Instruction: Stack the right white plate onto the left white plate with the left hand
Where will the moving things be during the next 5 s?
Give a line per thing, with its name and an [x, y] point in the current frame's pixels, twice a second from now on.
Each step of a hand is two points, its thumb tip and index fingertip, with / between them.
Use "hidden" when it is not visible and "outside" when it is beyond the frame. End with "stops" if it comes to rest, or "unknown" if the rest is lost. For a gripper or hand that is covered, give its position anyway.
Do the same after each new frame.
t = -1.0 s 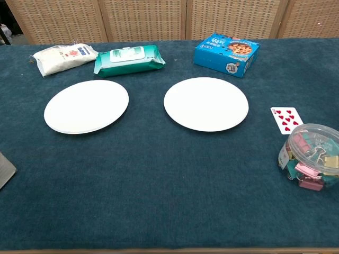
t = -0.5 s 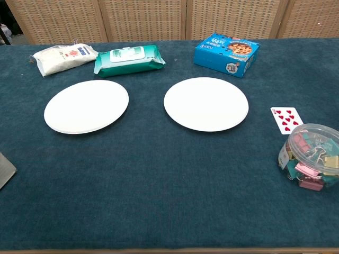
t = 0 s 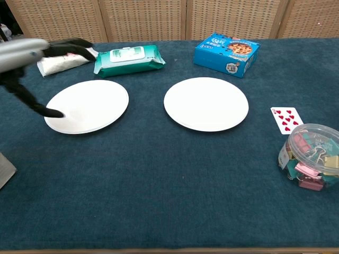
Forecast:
white paper plate: [206, 104] [206, 104] [206, 104] [210, 103] [209, 95] [188, 68] [132, 48] [103, 81] [89, 99] [83, 104] [77, 108]
five-fingered robot hand: [63, 115]/[95, 59] [128, 121]/[152, 86] [166, 129]/[185, 105] [185, 126]/[196, 112] [186, 113]/[189, 107] [163, 81]/[166, 75] [105, 62]/[106, 56] [75, 96]/[76, 90] [59, 115]/[61, 110] [53, 123]/[61, 106] [46, 130]/[70, 82]

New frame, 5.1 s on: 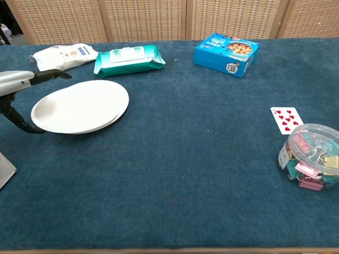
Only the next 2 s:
white paper plate: [76, 109] [79, 111] [79, 111] [79, 111] [84, 106]
five-fingered robot hand: [45, 132]/[71, 77] [29, 131]/[64, 75] [53, 146]/[88, 88] [70, 143]/[98, 88] [78, 138]/[102, 85]

